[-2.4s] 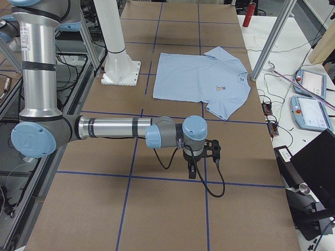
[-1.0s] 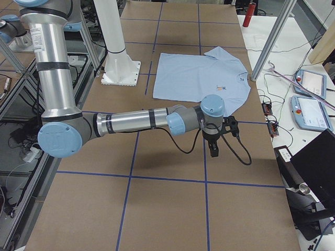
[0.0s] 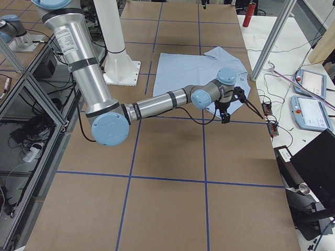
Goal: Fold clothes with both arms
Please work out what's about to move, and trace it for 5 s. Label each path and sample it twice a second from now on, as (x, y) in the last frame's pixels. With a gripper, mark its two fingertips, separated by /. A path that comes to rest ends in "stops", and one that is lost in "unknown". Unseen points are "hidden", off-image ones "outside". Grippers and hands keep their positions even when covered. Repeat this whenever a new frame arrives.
robot's right gripper: (217, 110)/(223, 123) (224, 111)/(229, 123) (225, 110)/(229, 121) (226, 111)/(230, 121) (224, 113)/(228, 122) (225, 114)/(227, 120) (226, 116)/(227, 118) (226, 115)/(226, 116) (226, 102)/(226, 102) (221, 84)/(221, 84) (230, 86)/(230, 86)

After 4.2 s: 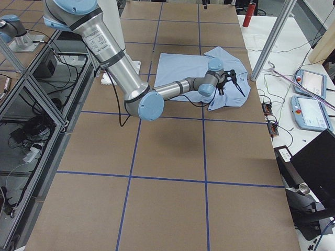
robot's right gripper: (222, 93)/(222, 94) (224, 83)/(224, 83) (232, 86)/(232, 86) (231, 78)/(231, 81) (229, 72)/(230, 80) (221, 74)/(223, 82) (219, 74)/(220, 84) (217, 78)/(221, 87) (214, 84)/(221, 90) (213, 87)/(217, 91) (211, 88)/(215, 92)

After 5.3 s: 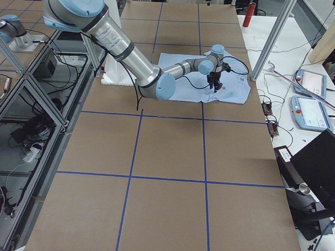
robot's left gripper: (210, 2)/(208, 6) (210, 1)/(209, 5) (210, 0)/(209, 5) outside/(209, 4) outside/(209, 4) outside/(209, 4) outside/(209, 4) (211, 0)/(209, 5) (214, 11)/(213, 16) (213, 30)/(213, 35) (217, 40)/(217, 45)
robot's right gripper: (211, 89)/(215, 92) (211, 88)/(215, 91) (210, 89)/(213, 92) (211, 91)/(212, 92) (212, 90)/(213, 90) (212, 86)/(212, 86) (209, 85)/(212, 87) (208, 83)/(212, 86) (211, 77)/(217, 85) (216, 78)/(221, 87) (220, 80)/(224, 89)

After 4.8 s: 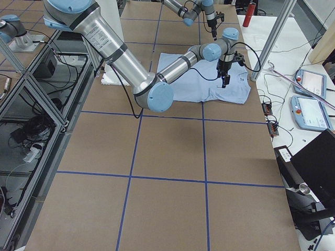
robot's left gripper: (216, 36)/(215, 41) (219, 43)/(219, 48) (219, 45)/(219, 50) (219, 46)/(219, 49) (219, 47)/(219, 49) (220, 48)/(220, 48) (223, 48)/(223, 48) (223, 60)/(223, 61) (224, 64)/(224, 64) (224, 63)/(225, 65) (218, 59)/(219, 63)
robot's right gripper: (219, 78)/(223, 88) (222, 81)/(226, 90) (223, 81)/(227, 91) (223, 81)/(227, 90) (221, 80)/(225, 90) (219, 81)/(224, 90) (219, 81)/(224, 91) (219, 81)/(223, 91) (216, 83)/(220, 92) (215, 84)/(219, 93) (213, 86)/(216, 95)

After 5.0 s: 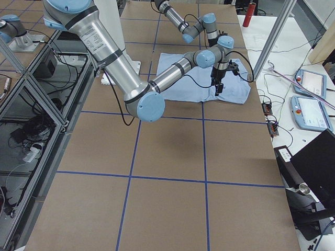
robot's left gripper: (217, 59)/(218, 63) (205, 49)/(204, 53) (199, 40)/(198, 43) (195, 35)/(193, 38) stops
robot's right gripper: (212, 86)/(216, 96) (191, 87)/(192, 96) (165, 86)/(164, 95) (156, 88)/(154, 97) (156, 90)/(153, 99) (159, 91)/(156, 100) (159, 92)/(157, 100) (158, 92)/(156, 99) (157, 94)/(156, 97) (157, 93)/(156, 98) (157, 93)/(155, 100)

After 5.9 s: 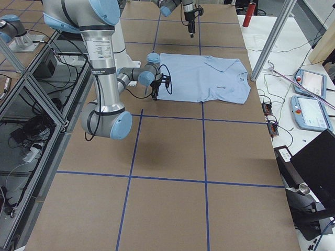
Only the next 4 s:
robot's left gripper: (194, 34)/(192, 38) (194, 34)/(192, 38) (194, 34)/(192, 38) (180, 40)/(180, 43) (159, 50)/(161, 55) (156, 53)/(158, 59) (160, 52)/(162, 58) stops
robot's right gripper: (156, 96)/(155, 100) (155, 97)/(155, 98) (156, 95)/(156, 95) (158, 89)/(158, 90) (160, 89)/(160, 89) stops

